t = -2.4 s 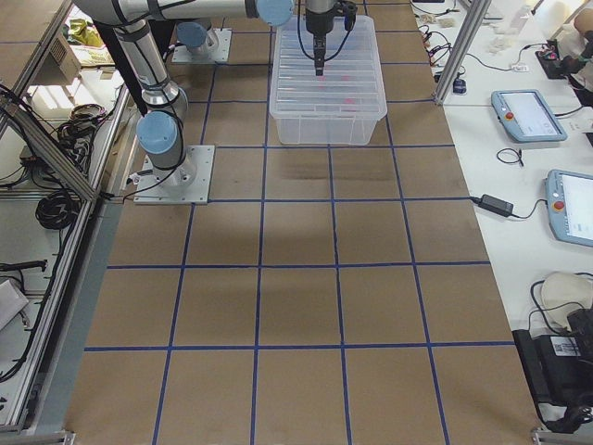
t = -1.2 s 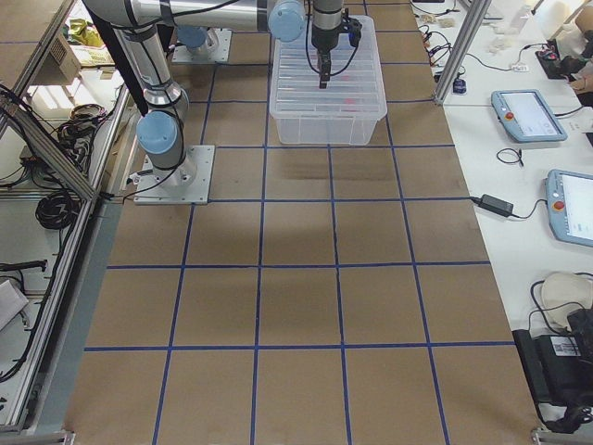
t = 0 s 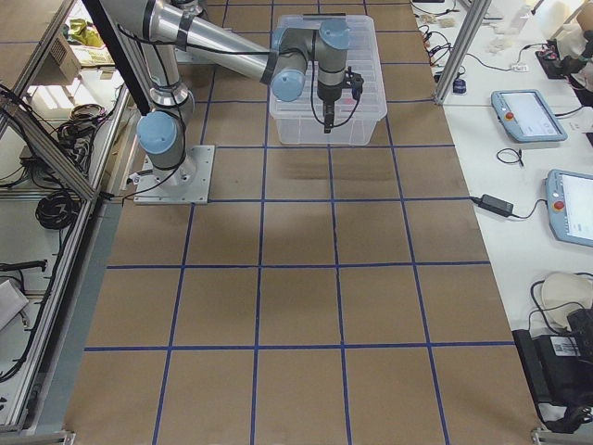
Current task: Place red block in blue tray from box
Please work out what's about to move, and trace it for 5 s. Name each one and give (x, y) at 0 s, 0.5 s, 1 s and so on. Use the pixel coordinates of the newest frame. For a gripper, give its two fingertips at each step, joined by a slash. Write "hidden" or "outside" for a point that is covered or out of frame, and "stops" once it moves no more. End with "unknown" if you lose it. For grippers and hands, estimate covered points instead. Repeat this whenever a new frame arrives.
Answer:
clear plastic box lid: (327, 63) (328, 68) (329, 73) (329, 83) (329, 90) (329, 95) (329, 99) (329, 102) (328, 104) stops
robot's left gripper: outside outside outside outside outside outside outside outside/(317, 3) (319, 9)/(318, 20) (320, 26)/(318, 35) (319, 37)/(317, 46)
robot's right gripper: (326, 112)/(327, 131) (328, 118)/(329, 138) (329, 126)/(331, 146) (329, 137)/(332, 158) (329, 150)/(332, 172) (328, 155)/(332, 177) (328, 159)/(331, 181) (326, 164)/(330, 187) (325, 165)/(330, 188) (324, 167)/(331, 189) (323, 170)/(330, 193)

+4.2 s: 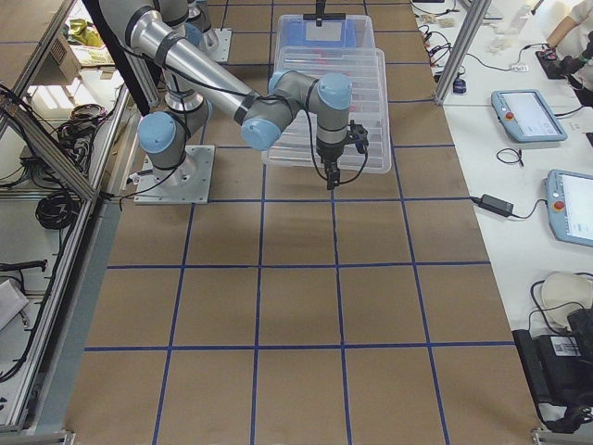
robot's left gripper: (321, 15)/(319, 24) (320, 31)/(318, 40) (319, 39)/(317, 48) (319, 46)/(317, 55) (318, 54)/(315, 62) (317, 57)/(314, 65) (318, 59)/(315, 67) (318, 62)/(317, 65) (324, 48)/(323, 51) (327, 16)/(326, 19) outside
robot's right gripper: (325, 166)/(331, 188) (324, 167)/(331, 190) (322, 171)/(330, 194) (323, 170)/(331, 193) (327, 161)/(335, 185) (326, 124)/(330, 148) (324, 77)/(323, 97) (320, 62)/(316, 80) (320, 61)/(315, 79) (320, 62)/(316, 79) (327, 62)/(323, 79)

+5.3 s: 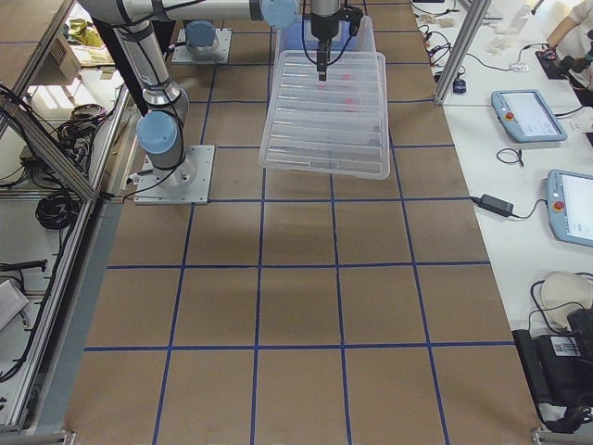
robot's left gripper: outside outside/(323, 0) (320, 14)/(321, 16) (318, 24)/(318, 26) (319, 21)/(319, 27) outside/(325, 3) outside outside outside outside outside
robot's right gripper: (327, 62)/(323, 80) (326, 62)/(322, 80) (326, 62)/(322, 80) (326, 62)/(322, 80) (326, 63)/(322, 80) (326, 63)/(323, 81) (327, 76)/(324, 93) (326, 105)/(325, 125) (314, 145)/(313, 168) (311, 173)/(311, 197) (317, 180)/(317, 206)

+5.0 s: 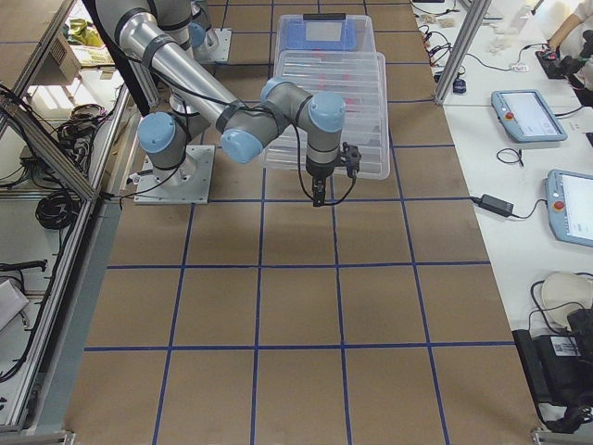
clear plastic box lid: (327, 109) (328, 107) (328, 105) (329, 103) (330, 98) (330, 96) (330, 93) (331, 90) (332, 87) (332, 83) (332, 80)
robot's right gripper: (317, 180)/(317, 206) (320, 179)/(320, 204) (323, 173)/(324, 198) (324, 168)/(326, 193) (325, 162)/(328, 187) (326, 161)/(329, 185) (327, 159)/(331, 183) (328, 155)/(332, 179) (329, 150)/(333, 173) (331, 145)/(334, 169) (331, 140)/(334, 164)

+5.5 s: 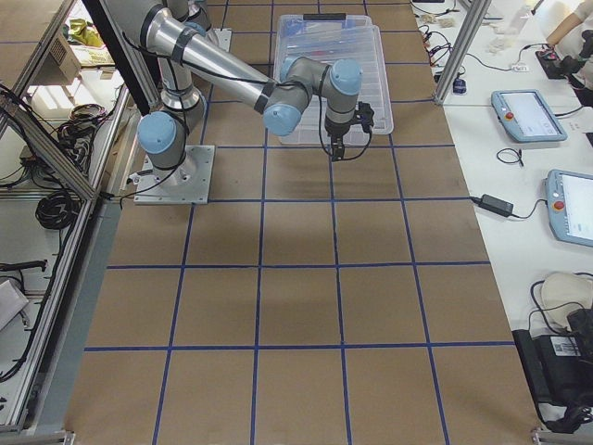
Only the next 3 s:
robot's right gripper: (331, 136)/(335, 159) (332, 132)/(335, 155) (332, 129)/(336, 152) (335, 126)/(339, 149) (341, 127)/(345, 149) (340, 101)/(344, 124) (330, 59)/(330, 80)

